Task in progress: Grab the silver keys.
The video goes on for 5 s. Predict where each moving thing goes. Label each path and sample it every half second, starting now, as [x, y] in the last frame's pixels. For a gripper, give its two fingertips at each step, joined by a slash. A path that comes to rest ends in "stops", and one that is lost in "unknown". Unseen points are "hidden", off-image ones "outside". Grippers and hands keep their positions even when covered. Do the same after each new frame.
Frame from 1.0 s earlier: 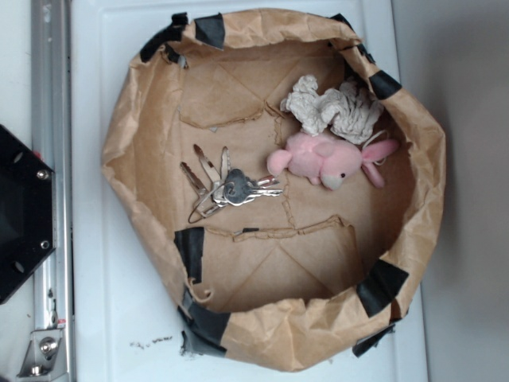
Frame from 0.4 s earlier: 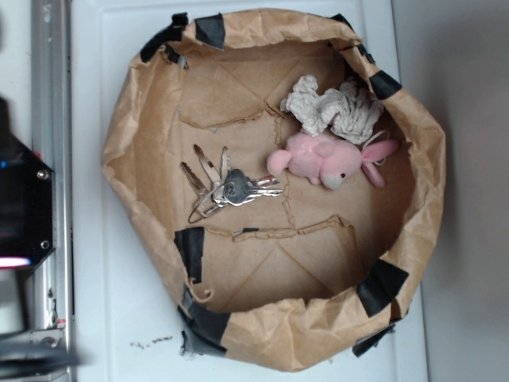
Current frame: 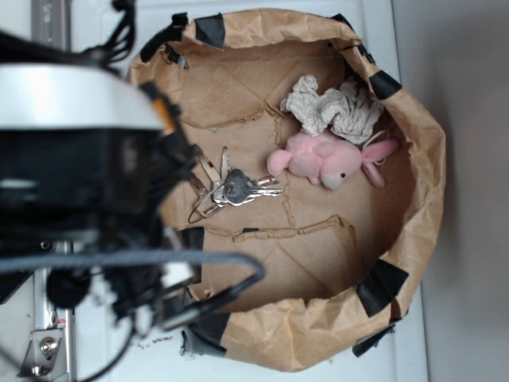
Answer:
bunch of silver keys: [229, 185] [229, 185] [229, 185] [229, 185] [229, 185] [229, 185] [229, 185] [233, 188] [239, 193] [235, 197] [221, 181]
robot's right gripper: [124, 144]/[168, 244] [186, 122]/[229, 203] [201, 135]/[236, 209] [201, 135]/[236, 209] [221, 141]/[250, 208] [215, 146]/[239, 210] [211, 147]/[235, 212] [224, 173]/[236, 205] [242, 190]/[248, 207] [239, 190]/[246, 208] [237, 166]/[246, 184]

